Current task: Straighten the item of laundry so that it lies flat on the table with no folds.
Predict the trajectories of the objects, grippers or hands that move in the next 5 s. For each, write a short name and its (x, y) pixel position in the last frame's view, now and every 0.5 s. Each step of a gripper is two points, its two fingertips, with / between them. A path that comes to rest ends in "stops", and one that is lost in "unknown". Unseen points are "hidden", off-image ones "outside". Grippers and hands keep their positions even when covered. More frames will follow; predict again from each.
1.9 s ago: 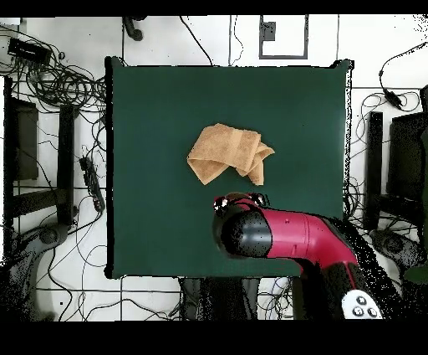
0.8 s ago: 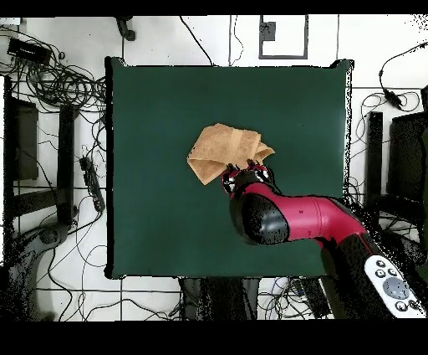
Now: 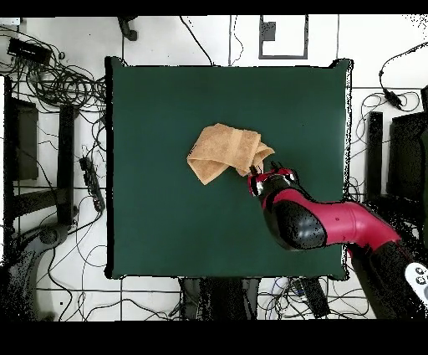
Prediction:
gripper: (257, 167)/(271, 164) (257, 158)/(272, 154) (238, 176)/(250, 170) (234, 188)/(246, 181) (246, 187)/(259, 181) (246, 187)/(258, 181) (244, 184)/(255, 177) (253, 177)/(264, 169) (260, 170)/(271, 164) (253, 173)/(264, 167) (255, 176)/(266, 170)

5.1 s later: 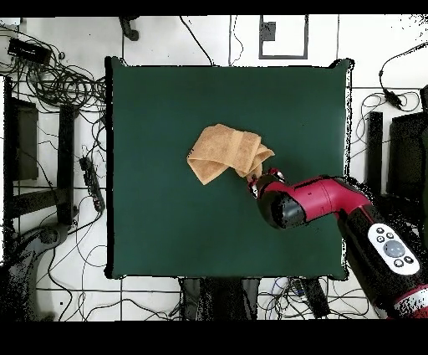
tan towel: (229, 153) (229, 153) (229, 153) (229, 153) (229, 153) (229, 153) (229, 152) (228, 151) (225, 150) (222, 149) (221, 148)
gripper: (256, 177)/(267, 171) (259, 186)/(270, 180) (258, 191)/(269, 185) (258, 189)/(269, 185) (258, 188)/(269, 184) (257, 187)/(267, 183) (255, 186)/(265, 181) (247, 184)/(257, 179) (234, 187)/(243, 180) (230, 187)/(236, 183) (230, 187)/(230, 187)

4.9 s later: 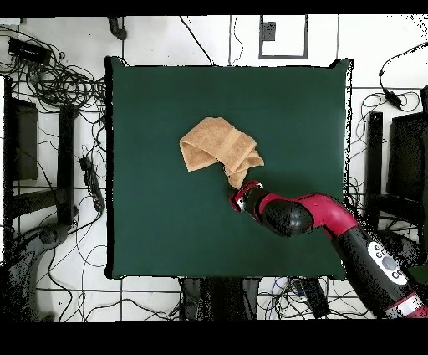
gripper: (231, 186)/(231, 186) (236, 190)/(236, 190) (248, 196)/(248, 196) (234, 187)/(234, 187) (219, 193)/(219, 193) (227, 199)/(228, 198) (224, 195)/(231, 184) (231, 186)/(239, 176) (243, 182)/(251, 172) (247, 186)/(255, 176) (248, 193)/(256, 184)

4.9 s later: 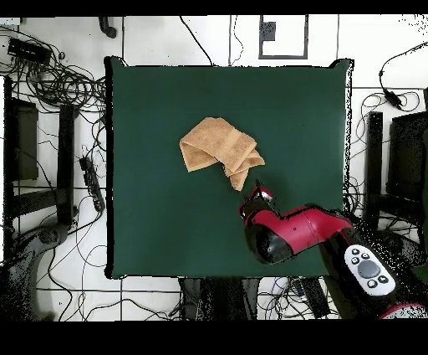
tan towel: (221, 148) (221, 148) (221, 148) (221, 148) (221, 148) (221, 146) (221, 145) (221, 146) (227, 149) (247, 159) (249, 163)
gripper: (248, 194)/(256, 185) (246, 196)/(255, 187) (243, 192)/(252, 184) (235, 191)/(244, 182) (234, 189)/(242, 180) (232, 182)/(240, 172) (234, 181)/(238, 175) (240, 179)/(240, 179) (246, 177)/(246, 177) (276, 179)/(276, 179) (272, 184)/(272, 184)

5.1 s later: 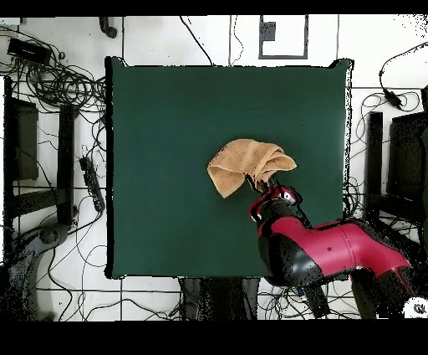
tan towel: (248, 164) (244, 165) (237, 163) (225, 160) (215, 159) (217, 160) (224, 161) (228, 161) (231, 162) (233, 163) (236, 162)
gripper: (265, 185)/(265, 185) (258, 185)/(258, 185) (256, 181)/(256, 181) (246, 178)/(246, 178) (235, 181)/(235, 181) (240, 184)/(240, 184) (244, 189)/(244, 189) (255, 191)/(255, 191) (266, 186)/(266, 186) (270, 183)/(270, 183) (276, 174)/(276, 174)

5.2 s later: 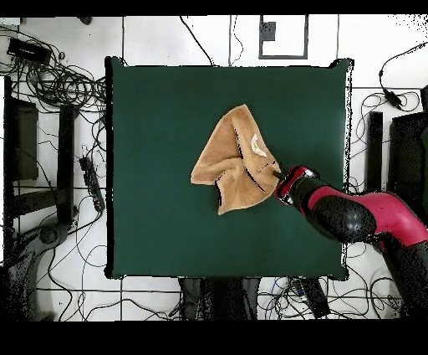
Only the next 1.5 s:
tan towel: (237, 162) (241, 163) (244, 162) (245, 162)
gripper: (277, 173)/(277, 173) (287, 159)/(287, 159) (297, 147)/(297, 147) (304, 143)/(304, 143)

